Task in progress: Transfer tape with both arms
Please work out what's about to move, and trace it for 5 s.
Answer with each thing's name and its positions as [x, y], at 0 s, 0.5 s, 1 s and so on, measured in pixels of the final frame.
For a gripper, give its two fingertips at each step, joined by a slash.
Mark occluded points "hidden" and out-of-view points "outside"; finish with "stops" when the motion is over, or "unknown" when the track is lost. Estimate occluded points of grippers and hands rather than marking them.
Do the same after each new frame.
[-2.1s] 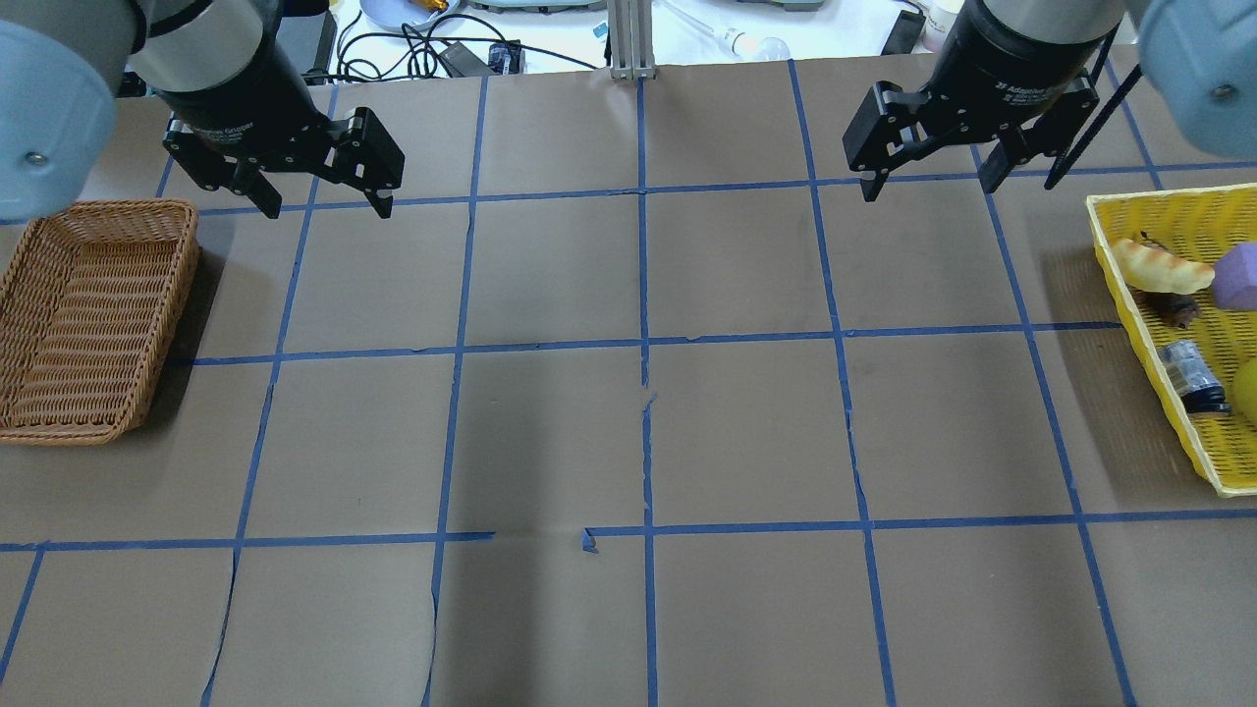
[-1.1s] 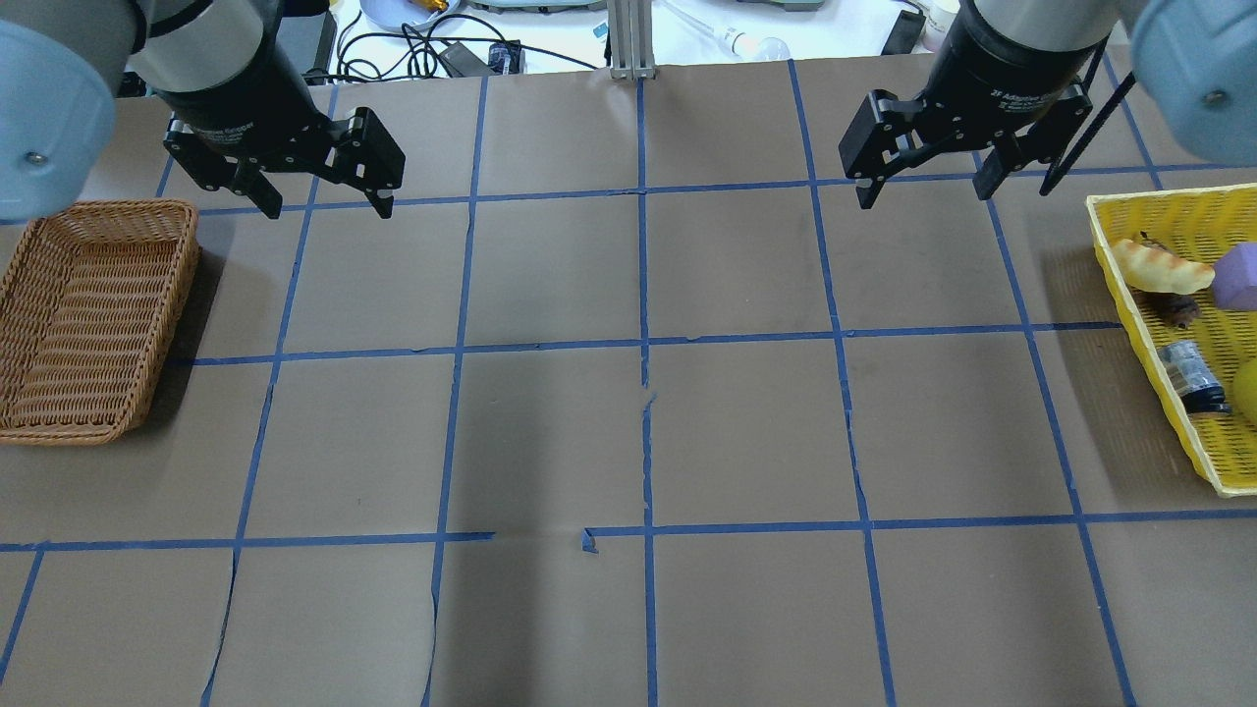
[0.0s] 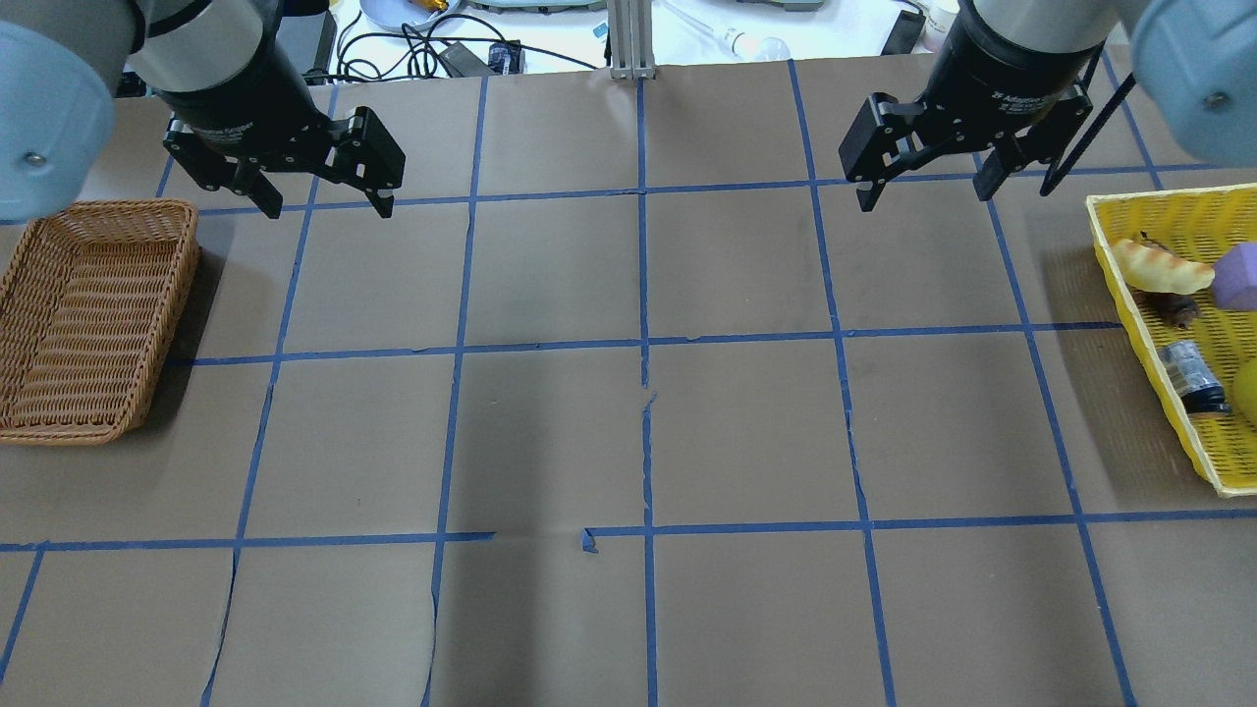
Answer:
yellow tape roll: [1255, 391] [1255, 391] [1255, 391] [1255, 391] [1255, 391] [1255, 391] [1255, 391] hidden hidden [1150, 263] [872, 256]
robot's right gripper: [867, 202]/[974, 193] [868, 207]/[975, 198] [994, 200]/[1096, 193] [1238, 239]/outside [1254, 324]/outside [1238, 381]/outside [1251, 400]/outside outside outside [1101, 237]/[1123, 238] [807, 242]/[825, 247]

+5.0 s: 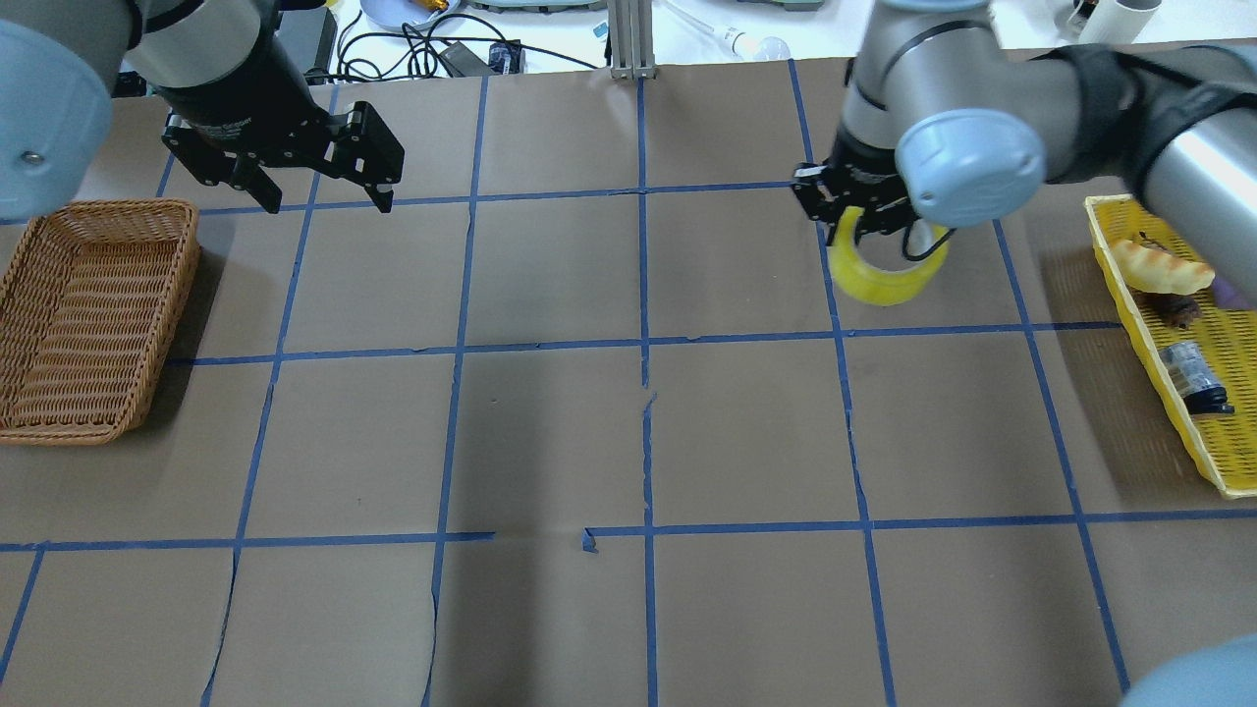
yellow tape roll: [888, 253] [728, 284] [652, 321] [649, 326] [648, 328] [648, 328] [648, 328] [648, 328] [648, 328] [639, 305] [538, 252]
robot's left gripper: [283, 206]/[385, 204] [284, 205]/[386, 203] [283, 204]/[386, 202] [282, 204]/[385, 202] [300, 209]/[402, 208] [377, 216]/[473, 218] [504, 239]/[585, 239] [566, 291]/[637, 293] [595, 312]/[648, 312] [611, 307]/[626, 307] [497, 246]/[514, 246]
robot's right gripper: [827, 241]/[846, 245] [674, 267]/[689, 273] [615, 300]/[629, 307] [596, 300]/[628, 319] [619, 244]/[672, 264] [785, 216]/[870, 230] [858, 208]/[963, 221] [865, 208]/[971, 221] [864, 205]/[972, 219] [870, 199]/[980, 212] [874, 200]/[985, 208]

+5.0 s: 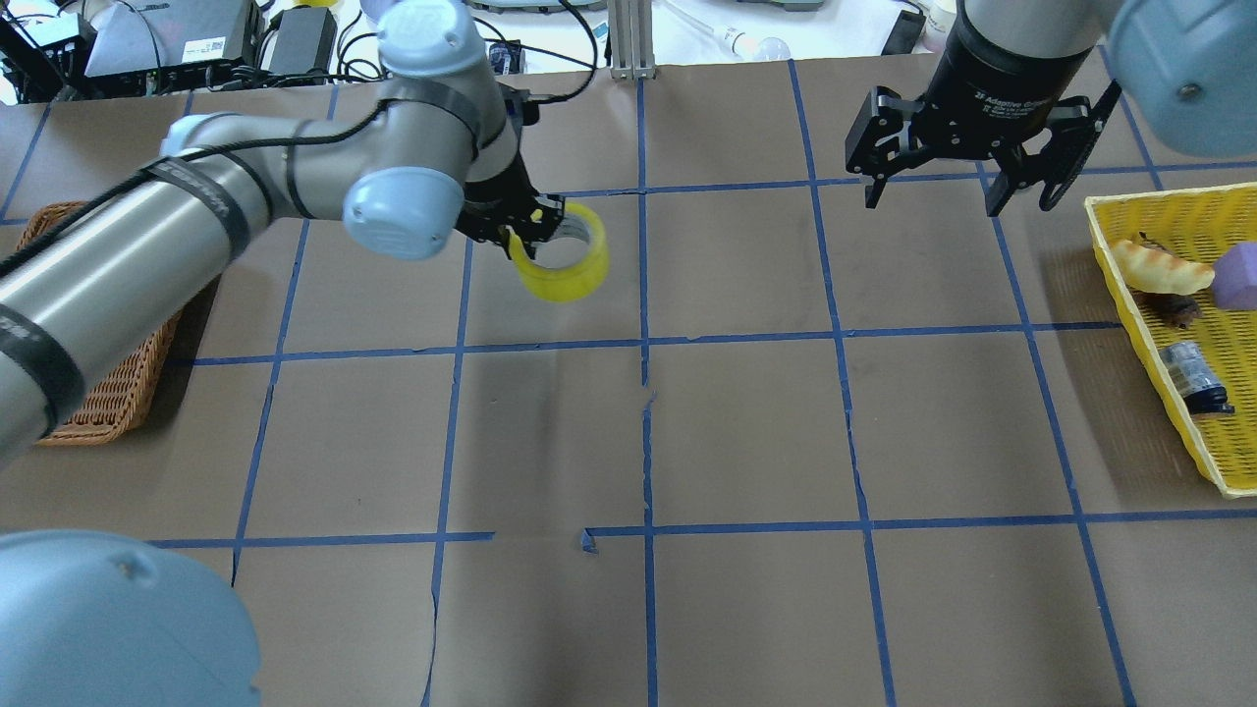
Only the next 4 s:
yellow tape roll: [558, 251] [345, 261] [142, 272] [65, 311] [78, 319] [88, 324] stops
robot's left gripper: [516, 252]/[533, 252] [292, 213]/[308, 214] [101, 262]/[115, 266] [28, 297]/[41, 302] [60, 310]/[74, 315] [65, 246]/[98, 258] [158, 215]/[202, 219] [268, 240]/[339, 237] [270, 218]/[374, 216]
robot's right gripper: [874, 200]/[985, 208] [868, 208]/[978, 213] [867, 226]/[974, 224] stops

